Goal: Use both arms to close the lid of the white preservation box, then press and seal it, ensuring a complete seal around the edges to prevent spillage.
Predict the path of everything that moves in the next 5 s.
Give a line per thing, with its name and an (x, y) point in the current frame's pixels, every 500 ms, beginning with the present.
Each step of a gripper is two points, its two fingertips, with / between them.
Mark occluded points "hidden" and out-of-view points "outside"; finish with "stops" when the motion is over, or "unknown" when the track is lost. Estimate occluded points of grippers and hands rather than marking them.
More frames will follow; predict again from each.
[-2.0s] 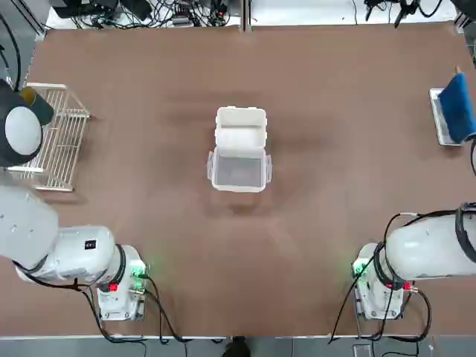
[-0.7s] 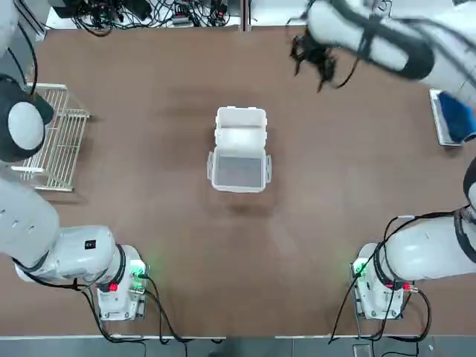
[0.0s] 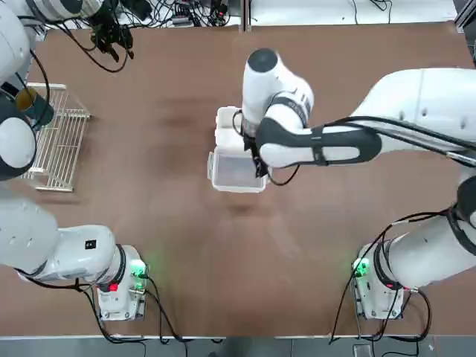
translucent white box lid: (239, 171) (239, 171) (239, 171) (239, 171) (239, 170) (239, 170) (238, 167) (237, 163) (237, 154) (239, 142) (240, 134)
left gripper: (118, 62)/(133, 58) (129, 77)/(141, 73) (132, 78)/(144, 75) (133, 79)/(144, 75) (133, 78)/(145, 74) (134, 78)/(145, 74) (133, 76)/(145, 72) (132, 71)/(144, 67) (138, 71)/(147, 65) (150, 72)/(153, 71) (161, 80)/(163, 79)
right gripper: (248, 155)/(257, 177) (239, 181)/(248, 202) (238, 186)/(244, 203) (237, 188)/(242, 202) (237, 188)/(241, 198) (237, 189)/(240, 195) (237, 184)/(240, 188) (236, 177)/(238, 179) (235, 161)/(237, 163) (237, 137)/(240, 138) (239, 121)/(242, 122)

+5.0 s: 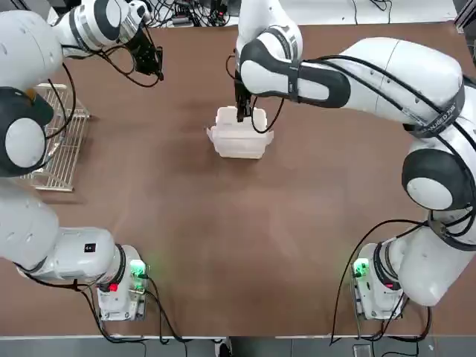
translucent white box lid: (240, 134) (240, 128) stops
left gripper: (161, 80)/(163, 79) (167, 83)/(169, 80) (167, 83)/(169, 80) (168, 83)/(170, 81) (173, 84)/(176, 82) (187, 100)/(190, 98) (196, 109)/(198, 107) (204, 118)/(207, 116) (211, 126)/(214, 124) stops
right gripper: (239, 121)/(242, 122) (239, 110)/(242, 111) (241, 103)/(244, 104) (245, 100)/(248, 100) (242, 100)/(245, 101) (232, 118)/(235, 118) stops

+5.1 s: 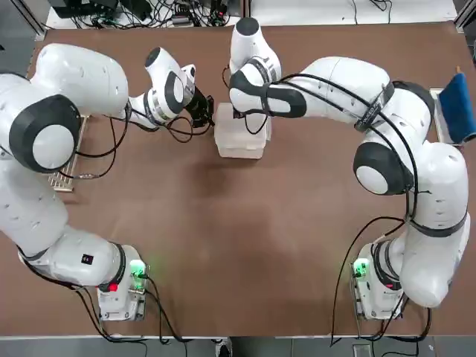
left gripper: (212, 126)/(214, 124) (213, 126)/(215, 124) (214, 126)/(216, 124) (210, 123)/(212, 120) (205, 119)/(207, 117) (196, 104)/(199, 102) (187, 89)/(190, 86) (200, 82)/(203, 80) (234, 104)/(237, 103) (245, 118)/(248, 116) (247, 119)/(250, 118)
right gripper: (234, 118)/(237, 118) (234, 118)/(237, 118) (234, 118)/(237, 118) (234, 116)/(237, 117) (235, 115)/(238, 116) (256, 110)/(258, 111) (277, 105)/(279, 106) (281, 129)/(283, 130) (278, 134)/(280, 135) (272, 133)/(274, 135) (270, 134)/(272, 135)

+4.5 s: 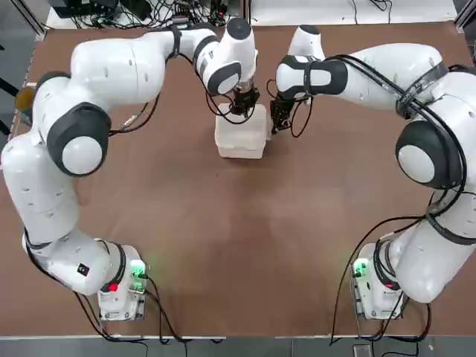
right gripper: (272, 133)/(274, 135) (270, 134)/(272, 135) (268, 134)/(270, 135) (267, 134)/(270, 135) (267, 134)/(269, 135) (267, 134)/(269, 135) (266, 134)/(269, 135) (266, 134)/(268, 135) (266, 134)/(268, 135) (266, 129)/(269, 131) (268, 106)/(270, 108)

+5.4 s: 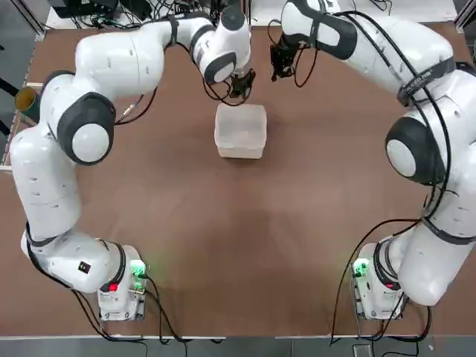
left gripper: (242, 100)/(245, 99) (223, 94)/(226, 93) (219, 112)/(222, 111) (220, 114)/(223, 112) (220, 116)/(223, 114) (221, 117)/(224, 115) (221, 117)/(224, 115) (221, 117)/(224, 115) (215, 108)/(218, 106) (202, 85)/(205, 83) (188, 62)/(191, 60)
right gripper: (271, 80)/(274, 81) (259, 76)/(262, 77) (249, 87)/(252, 89) (246, 93)/(249, 94) (243, 99)/(246, 100) (240, 104)/(243, 105) (240, 104)/(243, 106) (239, 105)/(242, 107) (246, 95)/(250, 97) (261, 67)/(270, 71) (276, 39)/(289, 45)

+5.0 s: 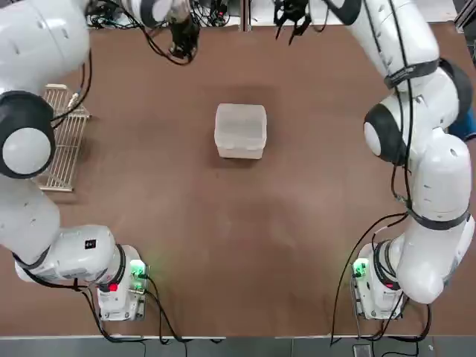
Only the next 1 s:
left gripper: (188, 62)/(191, 60) (138, 33)/(141, 31) outside
right gripper: (276, 39)/(289, 45) (338, 0)/(348, 9) outside

